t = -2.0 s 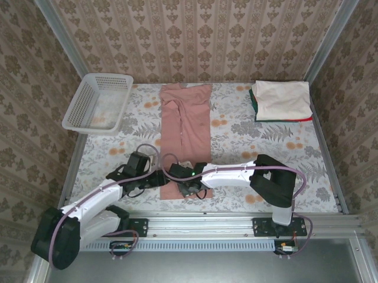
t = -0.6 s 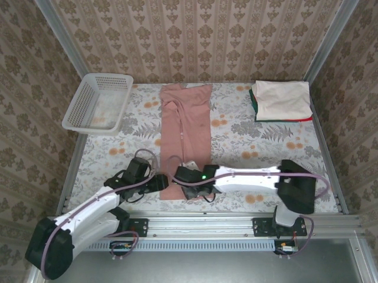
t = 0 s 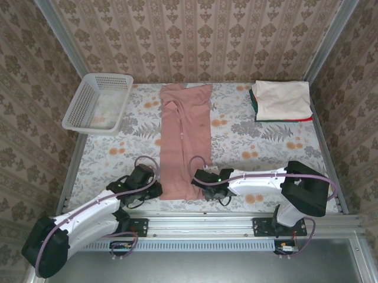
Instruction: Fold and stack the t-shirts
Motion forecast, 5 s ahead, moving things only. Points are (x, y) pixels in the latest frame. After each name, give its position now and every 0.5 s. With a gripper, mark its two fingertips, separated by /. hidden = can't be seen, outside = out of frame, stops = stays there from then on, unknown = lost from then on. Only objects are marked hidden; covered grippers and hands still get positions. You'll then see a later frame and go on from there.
pink t-shirt: (186, 141) (186, 141) (187, 141) (187, 141) (187, 141) (187, 141) (187, 141) (187, 141) (188, 140) (187, 130) (187, 123)
robot's left gripper: (158, 191)/(161, 190) (161, 189)/(161, 189) (159, 190)/(169, 187) (160, 190)/(167, 188) (160, 190)/(168, 188) (162, 194)/(168, 193) (161, 197)/(166, 196) (162, 197)/(166, 196) (167, 186)/(167, 186) (163, 151)/(164, 150) (164, 130)/(164, 130)
robot's right gripper: (210, 192)/(215, 191) (216, 192)/(218, 192) (210, 189)/(218, 188) (218, 187)/(219, 187) (215, 192)/(223, 192) (215, 192)/(221, 191) (209, 190)/(214, 190) (211, 192)/(218, 192) (217, 187)/(218, 187) (213, 146)/(213, 146) (207, 130)/(207, 130)

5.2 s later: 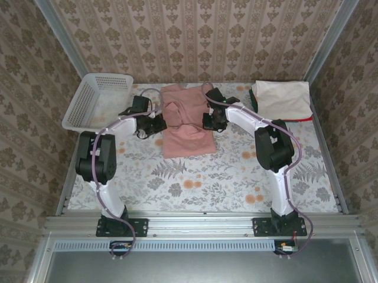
pink t-shirt: (187, 121) (187, 121) (187, 121) (187, 121) (186, 122) (186, 123) (186, 123) (186, 123) (188, 130) (191, 138) (192, 138)
robot's left gripper: (165, 127)/(166, 127) (161, 129)/(166, 126) (167, 129)/(174, 127) (170, 156)/(177, 155) (167, 156)/(175, 154) (163, 155)/(173, 153) (161, 159)/(172, 155) (161, 159)/(167, 157) (171, 154)/(171, 154) (168, 167)/(168, 167) (165, 148)/(165, 148)
robot's right gripper: (207, 128)/(208, 128) (209, 124)/(215, 125) (199, 124)/(205, 124) (206, 126)/(215, 127) (206, 154)/(212, 153) (209, 153)/(218, 153) (206, 154)/(215, 155) (205, 155)/(215, 154) (210, 153)/(211, 153) (216, 167)/(217, 167) (217, 145)/(217, 145)

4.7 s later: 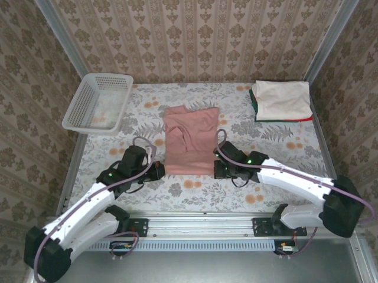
pink t-shirt: (191, 141) (193, 136) (193, 131) (192, 131) (192, 131) (191, 131) (191, 131) (188, 133) stops
robot's left gripper: (164, 169)/(164, 169) (164, 134)/(164, 134) (166, 119)/(168, 118) (160, 117)/(166, 114) (172, 123)/(177, 121) (167, 120)/(174, 117) (169, 145)/(177, 142) (164, 148)/(172, 145) (159, 151)/(168, 148) stops
robot's right gripper: (218, 169)/(218, 169) (215, 130)/(215, 130) (213, 116)/(214, 117) (213, 117)/(226, 118) (207, 114)/(215, 115) (209, 114)/(220, 117) (205, 134)/(215, 135) (239, 100)/(260, 103) (258, 99)/(277, 102) (252, 98)/(269, 103) (282, 89)/(301, 98)

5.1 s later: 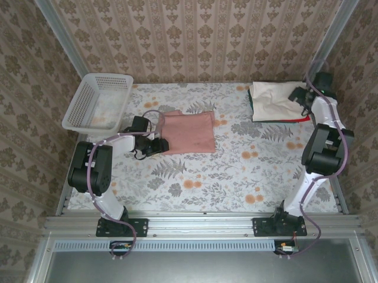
pink t-shirt: (188, 133) (188, 133) (188, 133) (188, 133) (188, 133) (188, 133) (186, 133) (186, 133) (189, 130) (228, 84) (235, 98)
stack of folded white, red and green t-shirts: (279, 102) (279, 102) (258, 100) (239, 103) stops
robot's left gripper: (159, 151)/(167, 149) (159, 151)/(167, 149) (158, 151)/(167, 148) (153, 151)/(162, 148) (153, 141)/(164, 137) (155, 138)/(170, 132) (160, 136)/(167, 132) (166, 139)/(168, 138) (174, 127)/(175, 127) (210, 77)/(210, 77) (218, 100)/(219, 99)
robot's right gripper: (295, 97)/(312, 108) (295, 101)/(302, 115) (268, 100)/(278, 110) (245, 104)/(257, 112) (241, 109)/(257, 115) (203, 130)/(216, 132) (196, 134)/(208, 135) (191, 134)/(198, 135) (198, 126)/(199, 126) (241, 83)/(242, 83) (251, 92)/(253, 93)

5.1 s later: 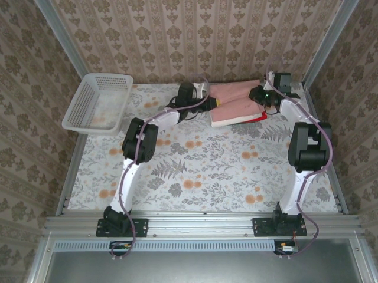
pink t-shirt: (236, 101) (236, 101) (236, 101) (237, 101) (237, 101) (237, 101) (237, 101) (254, 100) (270, 101) (277, 101) (282, 101)
stack of folded white, red and green t-shirts: (236, 103) (236, 103) (236, 103) (236, 103) (236, 103) (236, 103) (236, 103) (253, 104) (268, 104) (275, 105) (279, 105)
robot's left gripper: (218, 103)/(218, 103) (206, 100)/(209, 99) (216, 89)/(221, 89) (216, 99)/(220, 99) (202, 92)/(209, 92) (133, 131)/(145, 127) (130, 143)/(143, 139) (131, 142)/(144, 139) (131, 142)/(144, 138) (107, 146)/(128, 139) (105, 152)/(124, 146)
robot's right gripper: (251, 94)/(252, 94) (260, 98)/(266, 101) (248, 90)/(255, 92) (246, 92)/(256, 96) (229, 97)/(244, 99) (192, 110)/(206, 99) (210, 104)/(220, 92) (225, 108)/(236, 96) (257, 107)/(271, 97) (246, 109)/(270, 107) (255, 138)/(277, 139)

